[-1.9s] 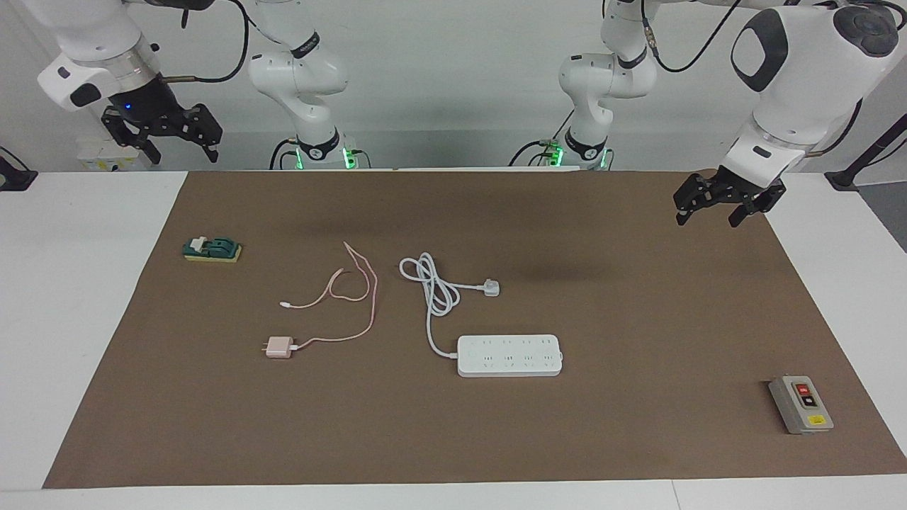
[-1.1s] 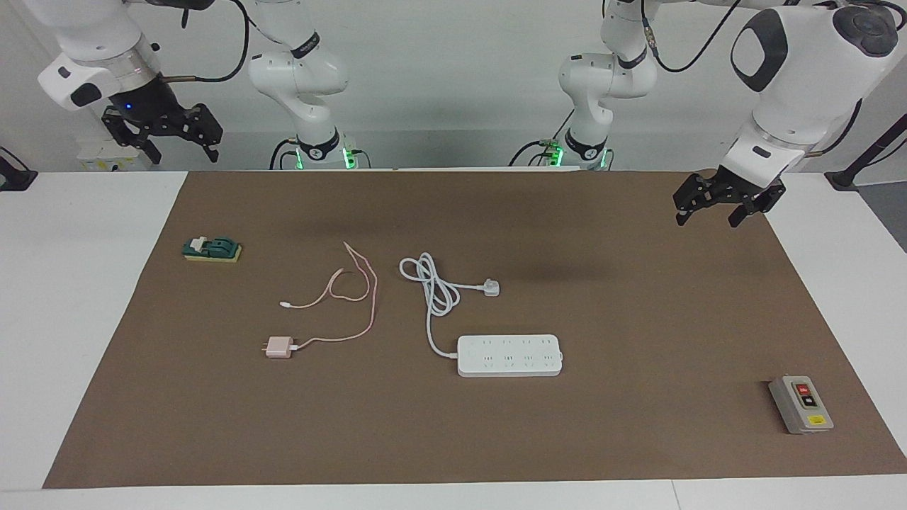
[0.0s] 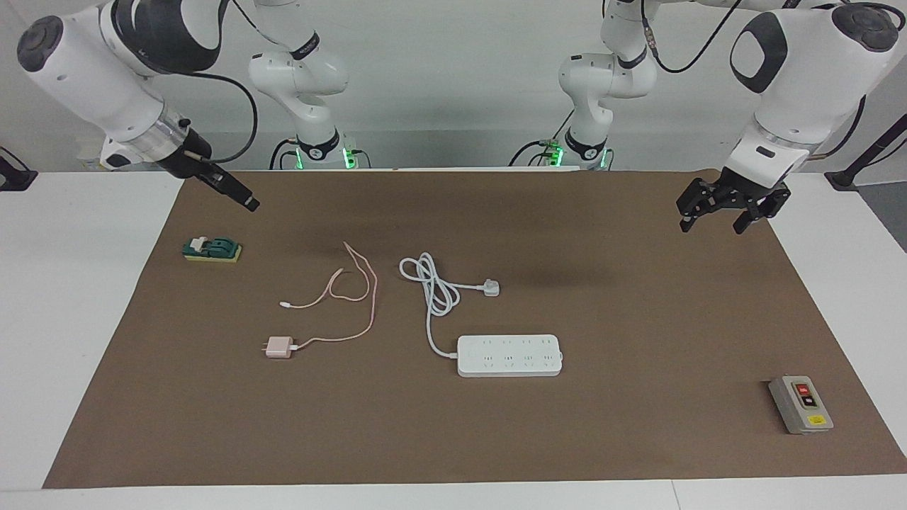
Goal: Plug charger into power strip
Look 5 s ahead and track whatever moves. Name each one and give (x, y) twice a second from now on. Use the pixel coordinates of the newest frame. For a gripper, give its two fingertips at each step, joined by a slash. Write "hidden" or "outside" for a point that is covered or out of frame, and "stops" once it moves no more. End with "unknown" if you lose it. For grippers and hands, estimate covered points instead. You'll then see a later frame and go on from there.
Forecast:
pink charger with cable: (279, 347) (279, 347) (279, 347) (279, 347) (279, 347) (279, 347) (281, 344) (296, 340) (359, 319) (418, 303) (492, 286)
robot's left gripper: (688, 227)/(737, 228) (686, 228)/(736, 229) (679, 227)/(728, 230) (663, 224)/(711, 229) (632, 224)/(674, 238) (608, 229)/(638, 247) (602, 234)/(627, 256) (580, 239)/(597, 263) (550, 246)/(559, 272) (540, 262)/(545, 289) (532, 275)/(536, 302)
robot's right gripper: (235, 201)/(257, 222) (256, 254)/(260, 287) (258, 300)/(258, 337) (268, 310)/(268, 347) (270, 322)/(268, 359) (276, 327)/(274, 363) (278, 339)/(277, 357) (291, 338)/(291, 356) (333, 310)/(333, 332) (432, 294)/(433, 315) (494, 276)/(497, 296)

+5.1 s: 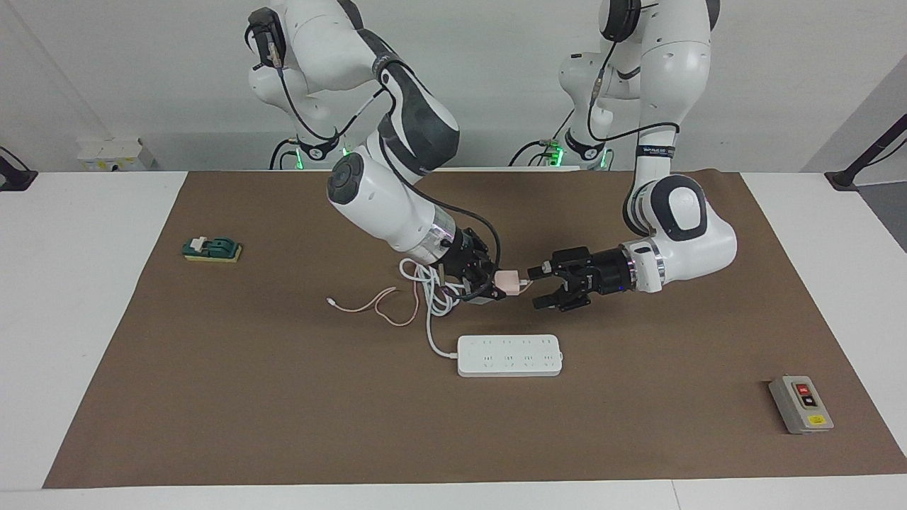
pink charger with cable: (507, 282) (509, 282) (507, 283) (506, 283) (507, 284) (527, 287) (552, 290) (570, 289) (578, 312) (566, 313) (555, 323)
robot's left gripper: (533, 276)/(536, 303) (520, 274)/(522, 299) (511, 264)/(510, 287) (504, 265)/(502, 281) (503, 270)/(502, 278) (518, 273)/(518, 281) (545, 276)/(549, 285) (570, 278)/(578, 288) (579, 309)/(587, 321) (569, 309)/(574, 322) (558, 323)/(561, 335)
robot's right gripper: (497, 275)/(500, 295) (497, 275)/(500, 296) (497, 276)/(499, 297) (497, 276)/(499, 297) (498, 275)/(500, 296) (484, 269)/(486, 311) (397, 271)/(392, 317) (324, 254)/(333, 292) (252, 239)/(283, 261) (173, 216)/(222, 220) (166, 173)/(218, 170)

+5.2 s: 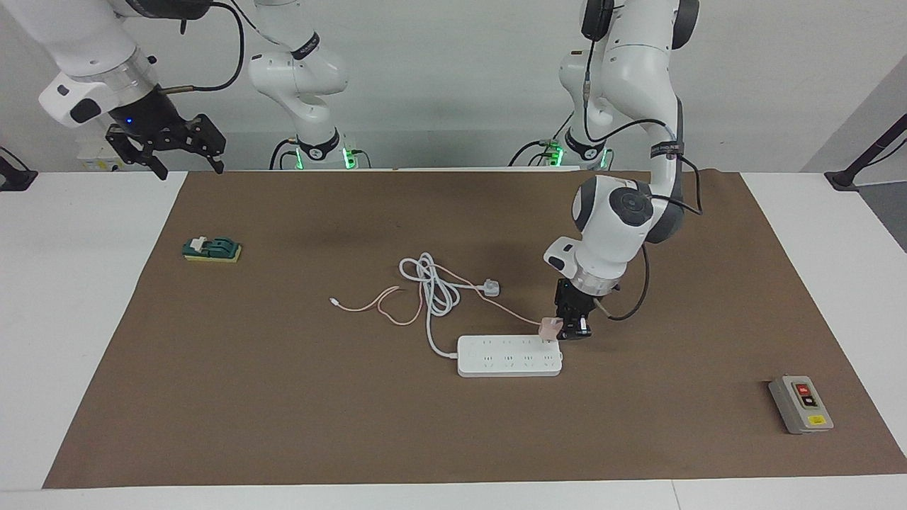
robot's left gripper: (558, 326)/(562, 337) (560, 328)/(563, 339) (554, 328)/(558, 340) (558, 330)/(561, 341) (557, 331)/(560, 342) (557, 331)/(559, 342) (556, 332)/(560, 344) (556, 333)/(559, 345) (550, 328)/(556, 347) (558, 280)/(579, 318) (576, 243)/(613, 274)

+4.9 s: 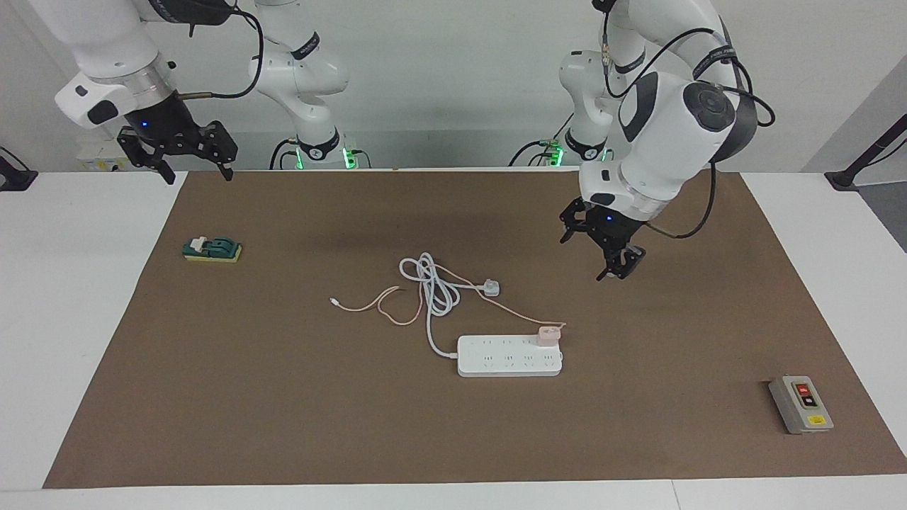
robot's left gripper: (565, 243)/(598, 277) (579, 244)/(622, 261) (586, 249)/(627, 246) (598, 249)/(638, 244) (625, 239)/(664, 232) (643, 227)/(685, 217) (669, 204)/(713, 199) (666, 193)/(710, 190) (672, 191)/(717, 191) (673, 194)/(718, 194) (680, 191)/(725, 191)

